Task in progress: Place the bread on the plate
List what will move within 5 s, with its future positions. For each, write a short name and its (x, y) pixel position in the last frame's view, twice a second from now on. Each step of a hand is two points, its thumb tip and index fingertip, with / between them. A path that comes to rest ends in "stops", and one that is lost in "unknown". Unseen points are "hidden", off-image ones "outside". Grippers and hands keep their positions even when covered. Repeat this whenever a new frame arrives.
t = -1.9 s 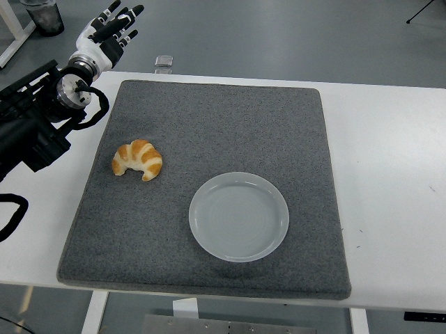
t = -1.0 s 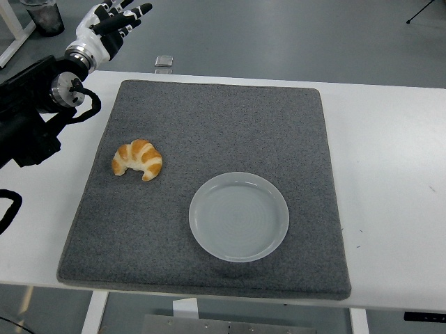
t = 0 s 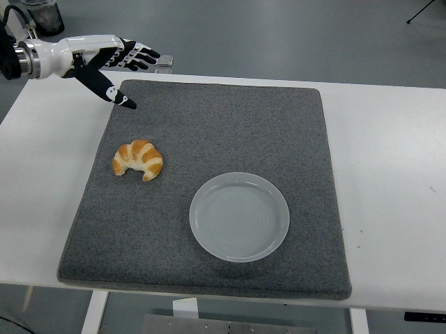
croissant: (138, 159) (138, 159) (138, 159) (138, 159) (138, 159) (138, 159) (136, 153) (140, 119) (135, 58) (185, 54) (268, 110)
five-fingered robot hand: (135, 107)/(160, 56) (100, 141)/(138, 97) (109, 156)/(145, 115) (129, 173)/(165, 135) (131, 180)/(166, 146) (134, 179)/(165, 154) (138, 167)/(159, 147) (144, 130)/(162, 111) (139, 71)/(159, 51) (188, 68)/(214, 50) (269, 123)/(299, 107)

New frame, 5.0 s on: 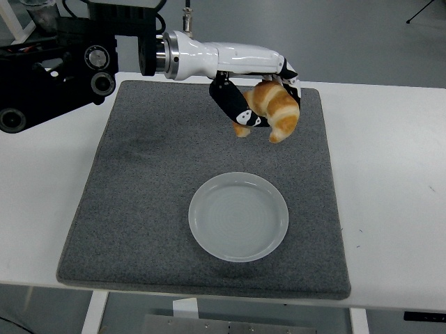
croissant: (268, 110) (255, 178) (235, 196) (230, 211) (228, 216) (227, 215) (230, 212) (236, 209) stops
five-fingered robot hand: (269, 123)/(299, 107) (255, 190)/(286, 180) (235, 206)/(263, 198) (229, 219)/(256, 214) (227, 225)/(254, 220) (227, 223)/(253, 219) (228, 221)/(256, 217) (224, 220)/(280, 203) (257, 207)/(319, 171) (261, 69)/(281, 4) outside

